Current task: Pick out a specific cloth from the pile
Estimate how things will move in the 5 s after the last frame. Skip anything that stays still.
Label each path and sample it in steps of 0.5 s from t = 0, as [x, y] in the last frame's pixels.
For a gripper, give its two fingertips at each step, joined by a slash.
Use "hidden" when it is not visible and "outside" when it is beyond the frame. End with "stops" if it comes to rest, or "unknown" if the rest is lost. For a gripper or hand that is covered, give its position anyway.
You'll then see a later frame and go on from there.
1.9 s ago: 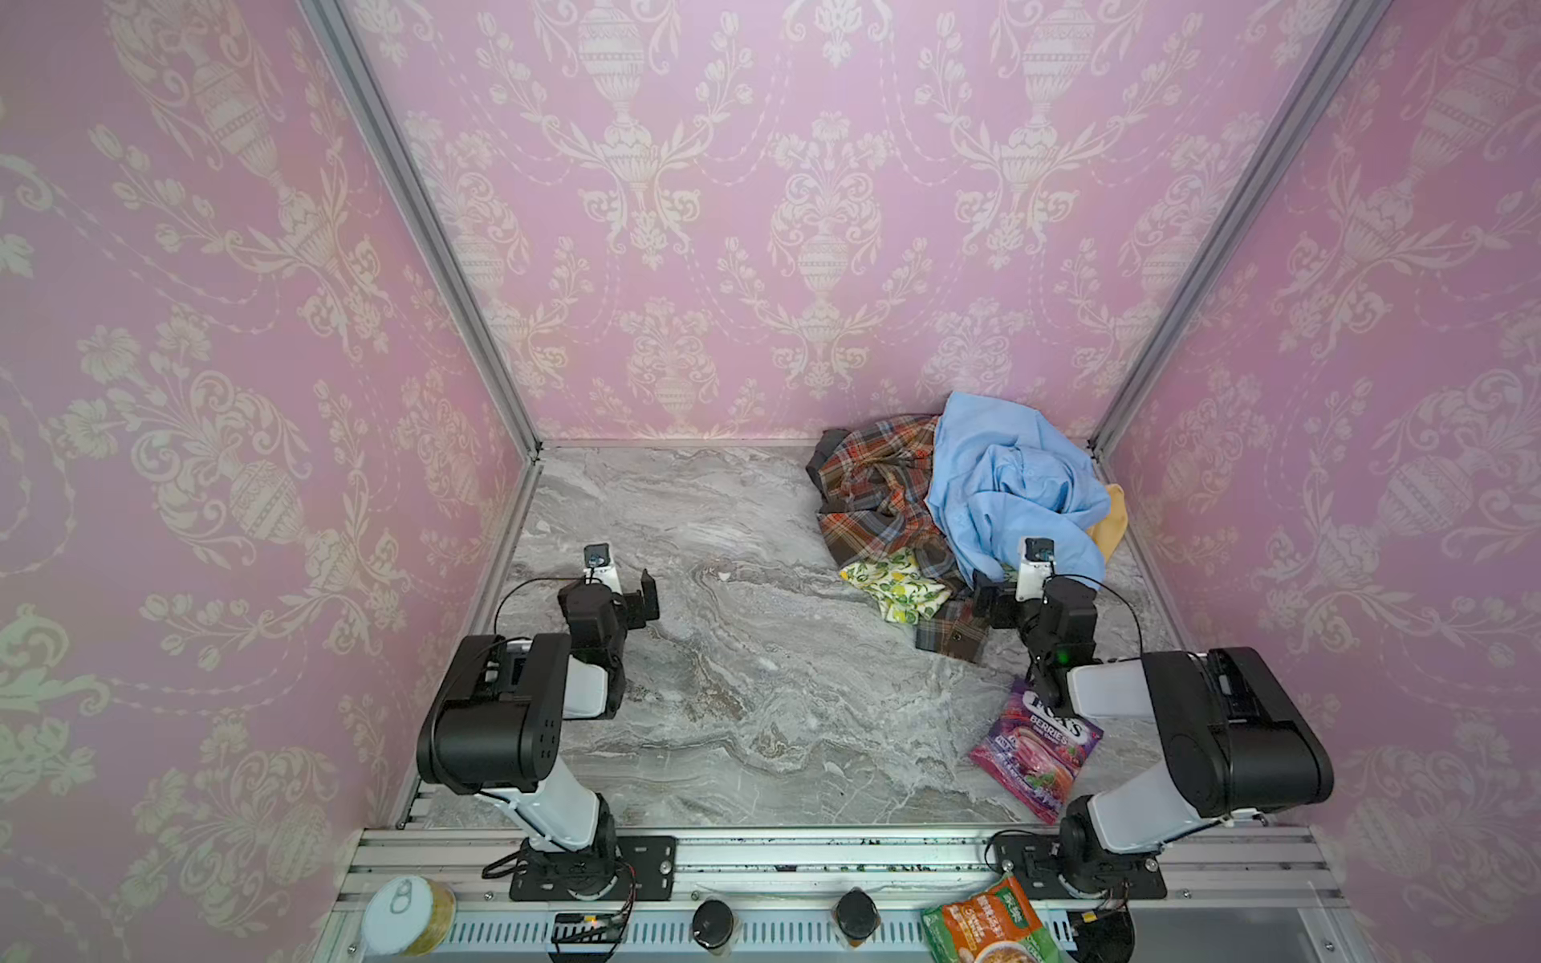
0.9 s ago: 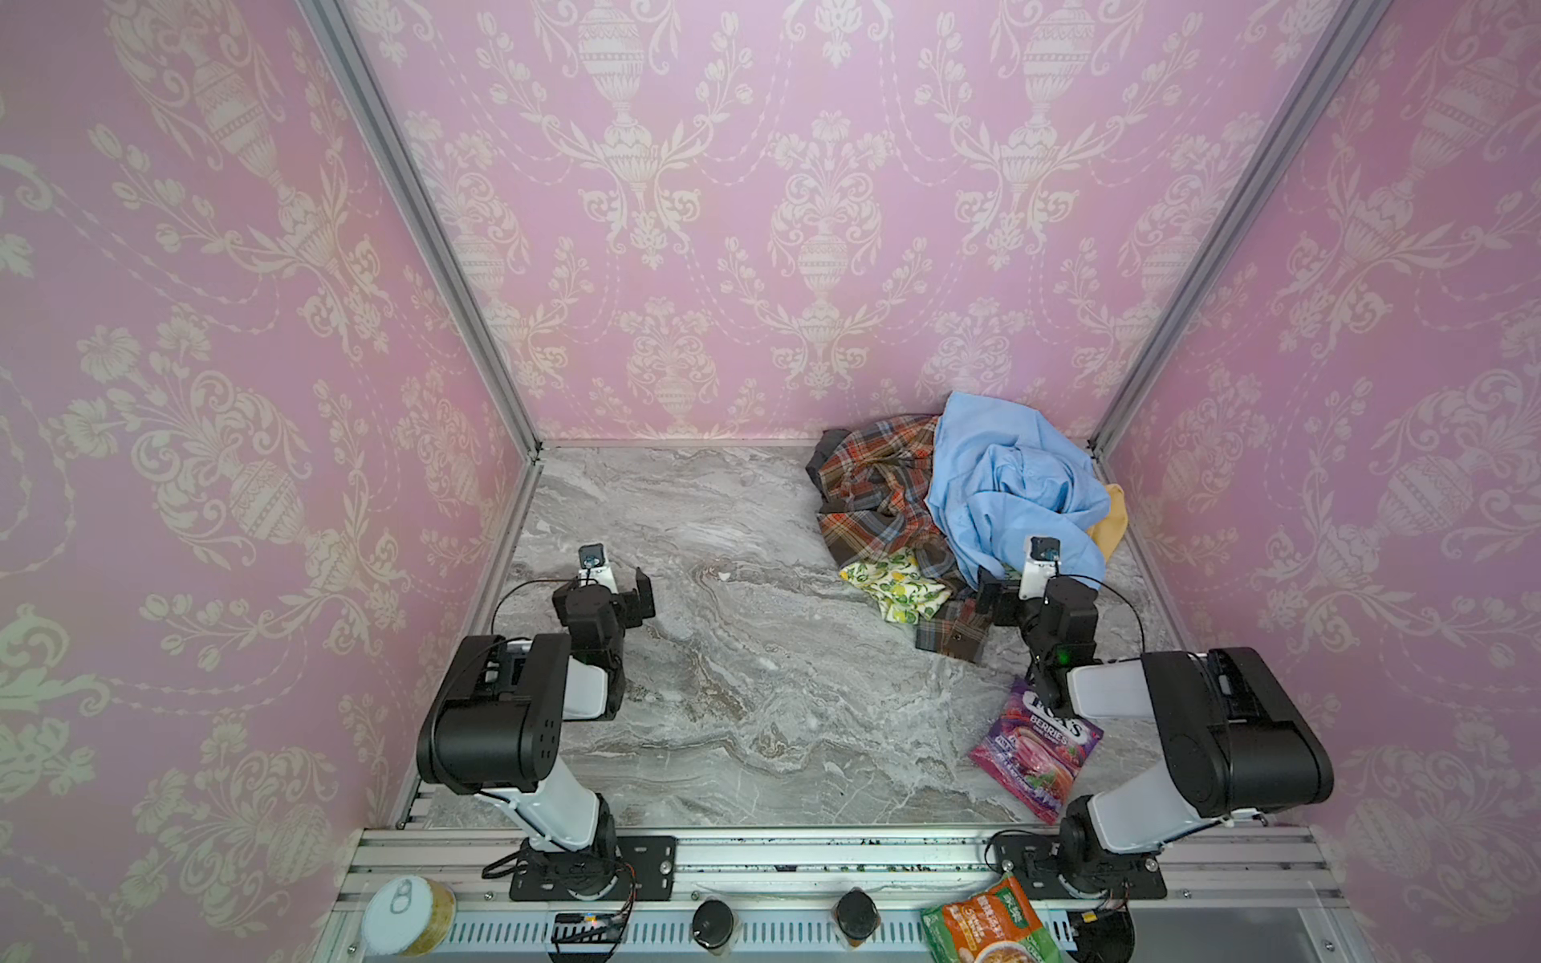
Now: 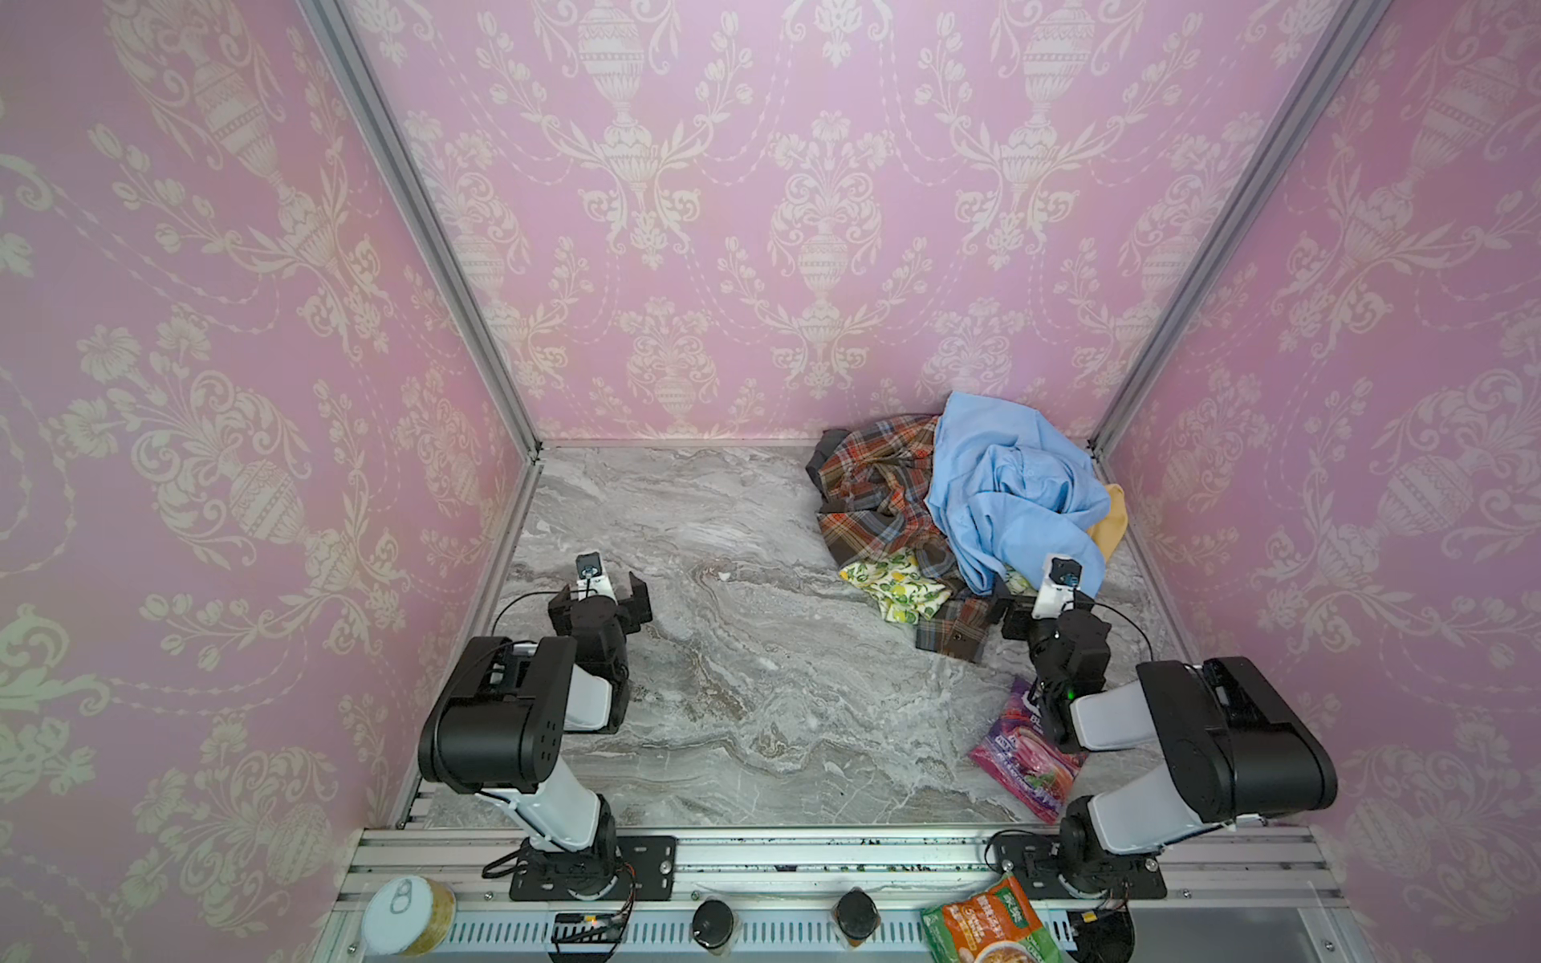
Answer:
robot's left gripper: [570, 589]/[630, 577] [571, 587]/[631, 575] [565, 566]/[626, 554] [575, 546]/[635, 529] [662, 531]/[718, 527] [761, 544]/[813, 558] [764, 566]/[816, 580] [732, 576]/[781, 571] stops
robot's right gripper: [997, 575]/[1057, 581] [1021, 558]/[1087, 569] [1021, 556]/[1086, 569] [1018, 534]/[1085, 547] [975, 516]/[1042, 520] [938, 548]/[997, 546] [877, 583]/[928, 568] [851, 603]/[894, 577] [869, 598]/[897, 576] [891, 566]/[893, 565] [930, 496]/[932, 495]

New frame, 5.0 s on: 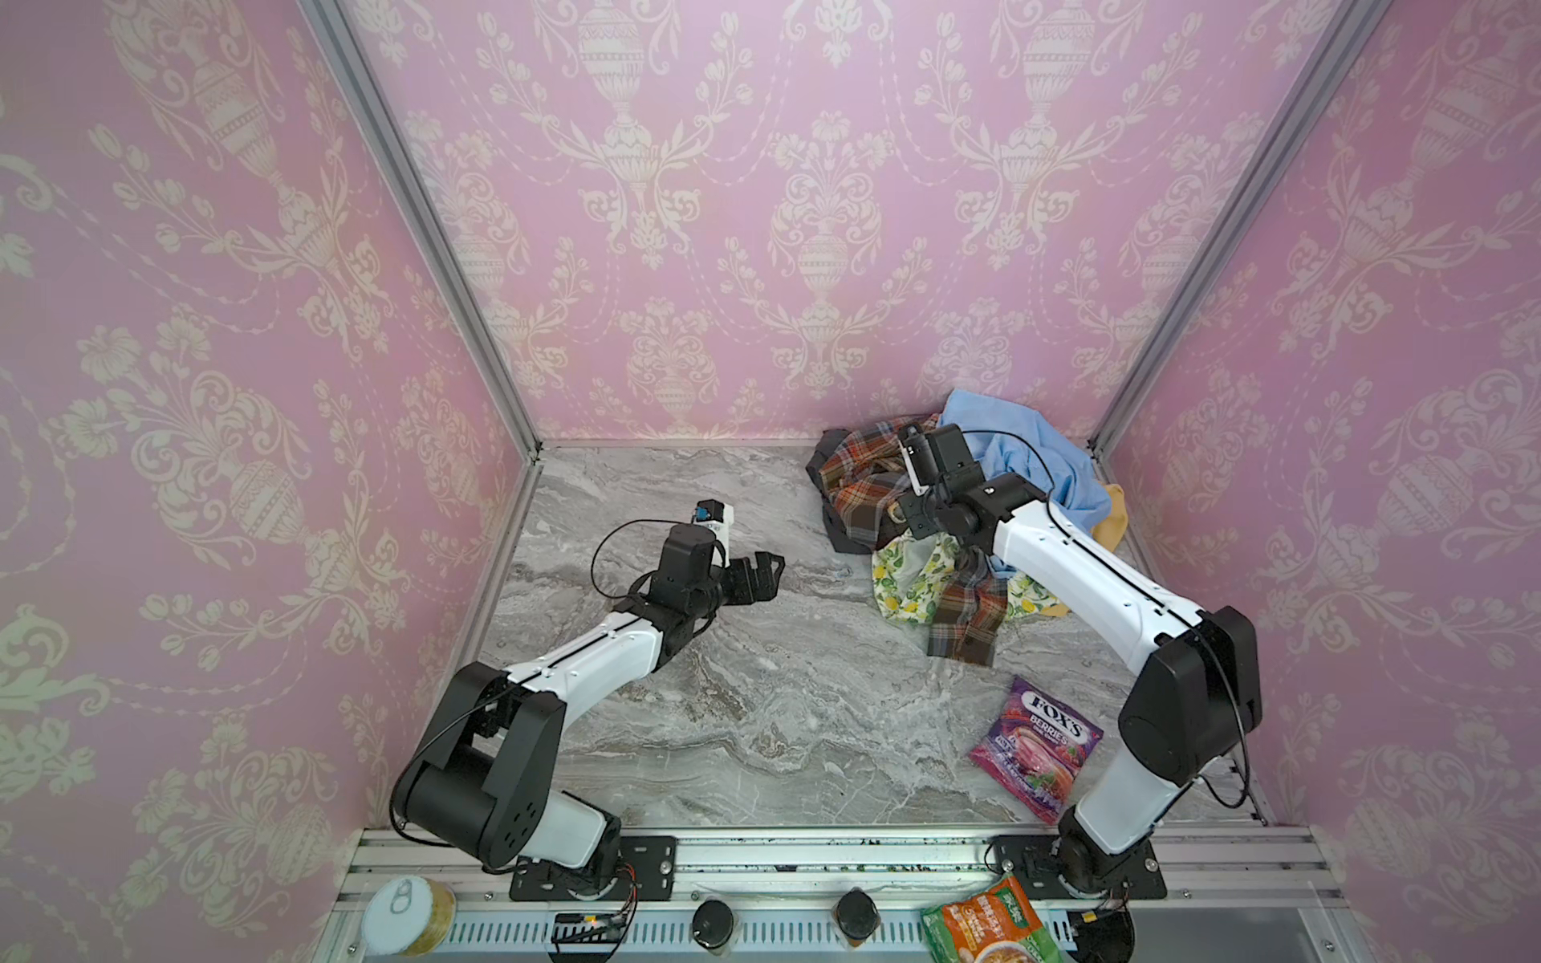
lemon print cloth: [949, 571] [932, 536] [918, 512] [925, 505] [929, 499] [929, 488] [927, 476] [918, 502] [917, 519] [917, 528] [913, 532]
light blue cloth: [1021, 477] [1034, 506] [1030, 517] stops
robot's left gripper: [735, 566]/[784, 564] [745, 568]/[794, 567] [746, 562]/[796, 563] [785, 595]/[831, 617] [845, 578]/[888, 621] [900, 555]/[942, 604] [896, 509]/[943, 540] [871, 479]/[921, 506] [863, 455]/[923, 486] [881, 449]/[928, 478] [912, 454]/[922, 462]
robot's right gripper: [928, 498]/[930, 497] [948, 444]/[950, 443] [955, 388]/[958, 387] [946, 378]/[949, 377] [944, 378]/[947, 378] [946, 358]/[949, 358] [938, 359]/[941, 359] [931, 392]/[934, 391] [922, 425]/[924, 425] [908, 443]/[911, 443] [911, 450]/[914, 450]

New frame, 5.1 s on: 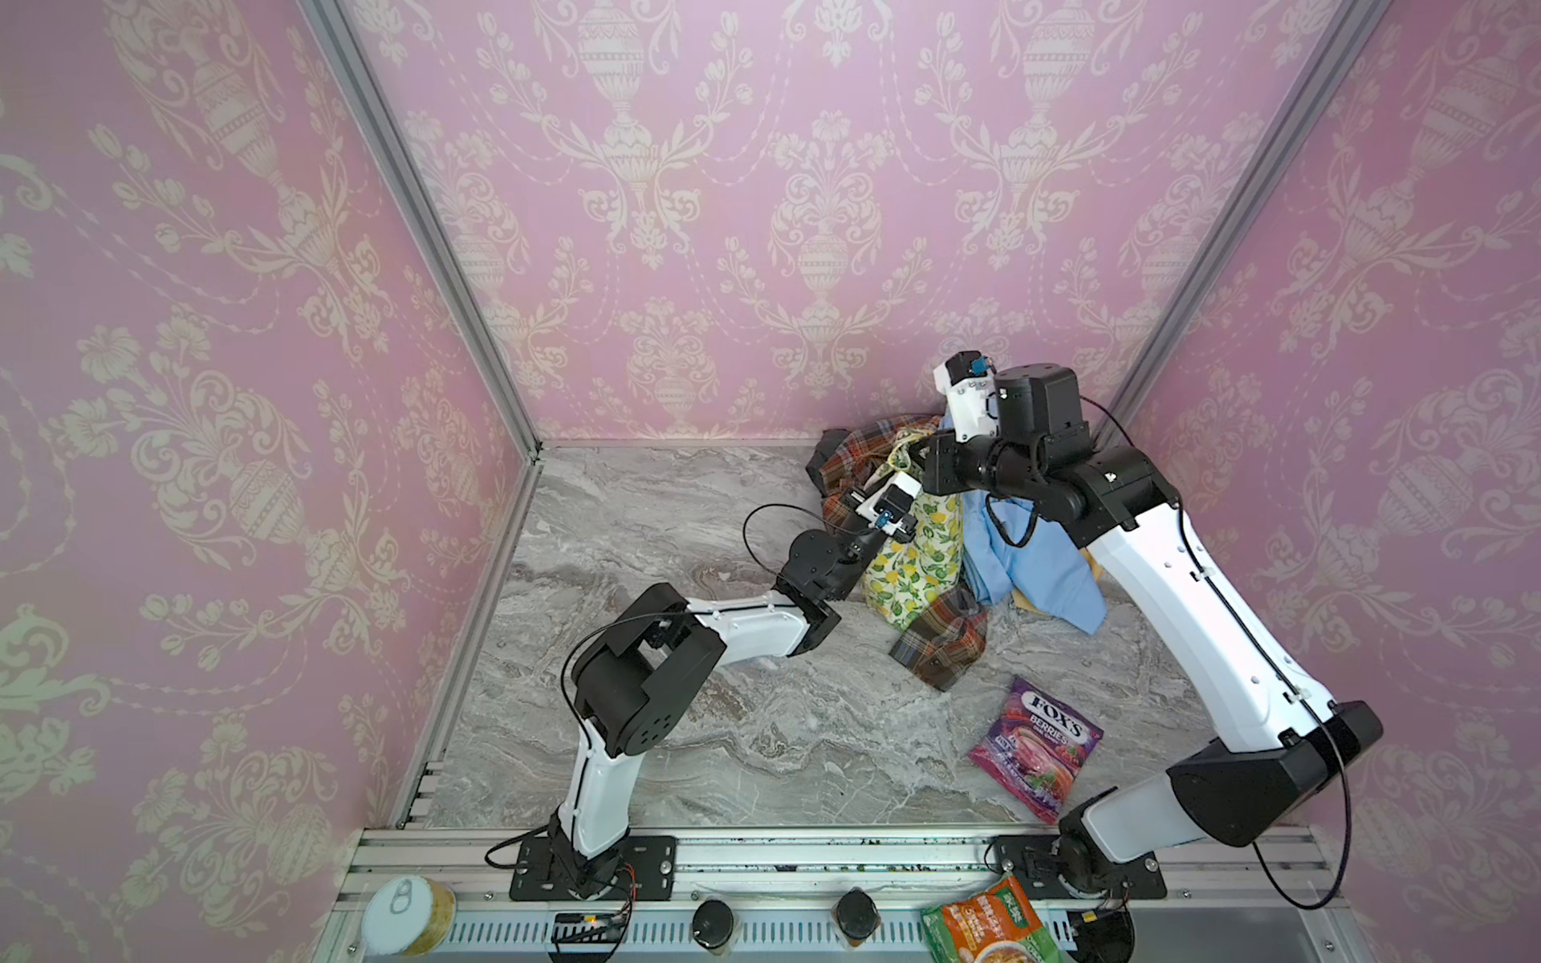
lemon print cloth: [913, 532] [884, 522] [749, 479] [690, 472] [628, 472] [642, 524] [654, 564] [644, 563] [621, 545] [614, 535] [605, 530]
robot's left gripper: [911, 453]/[919, 458] [849, 429]/[856, 432] [722, 391]/[729, 392] [651, 376]/[657, 376] [588, 381]/[593, 380] [594, 454]/[599, 452] [633, 512]/[638, 511] [615, 515]/[620, 515] [593, 492]/[599, 492] [578, 470]/[632, 468] [578, 469]/[635, 461]
robot's right gripper: [911, 451]/[914, 450] [895, 444]/[927, 439] [883, 440]/[933, 431] [871, 472]/[921, 462] [862, 473]/[910, 462] [858, 483]/[905, 471] [859, 507]/[905, 496] [859, 506]/[905, 495] [862, 503]/[909, 492] [872, 495]/[923, 483] [912, 514]/[970, 500]

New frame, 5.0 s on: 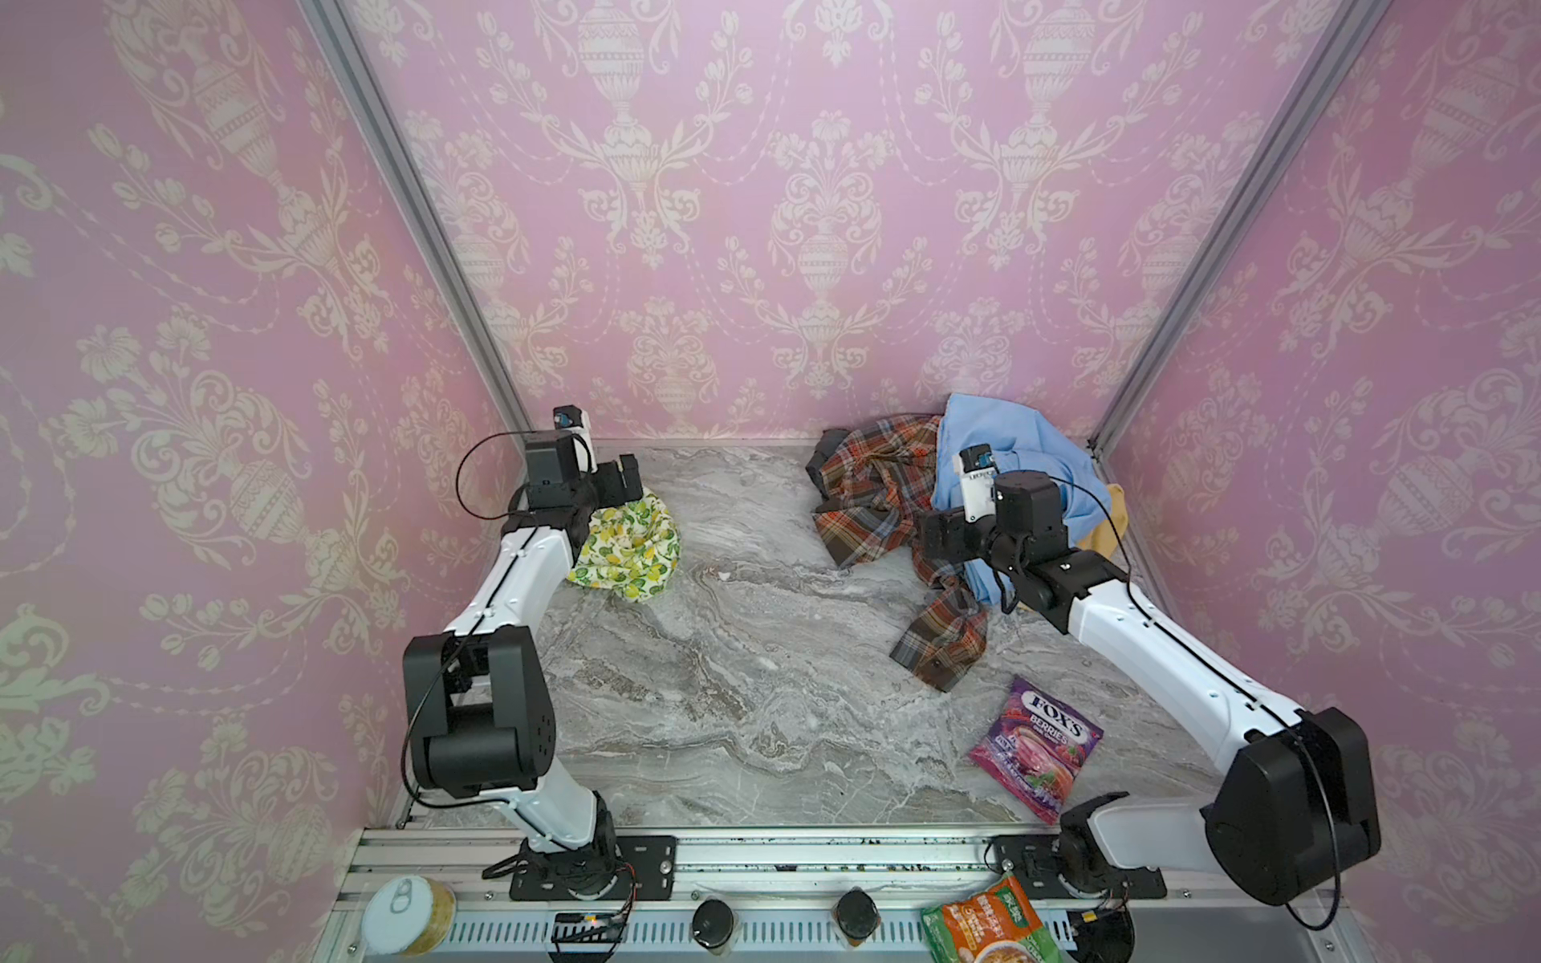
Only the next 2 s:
robot's left gripper: [577, 472]/[635, 464] [576, 555]/[632, 542] [574, 567]/[631, 554] [587, 598]/[644, 589] [582, 585]/[641, 576]
robot's right gripper: [916, 518]/[974, 503] [959, 559]/[1018, 550] [985, 560]/[1043, 559] [979, 577]/[1035, 577] [975, 576]/[1030, 574]

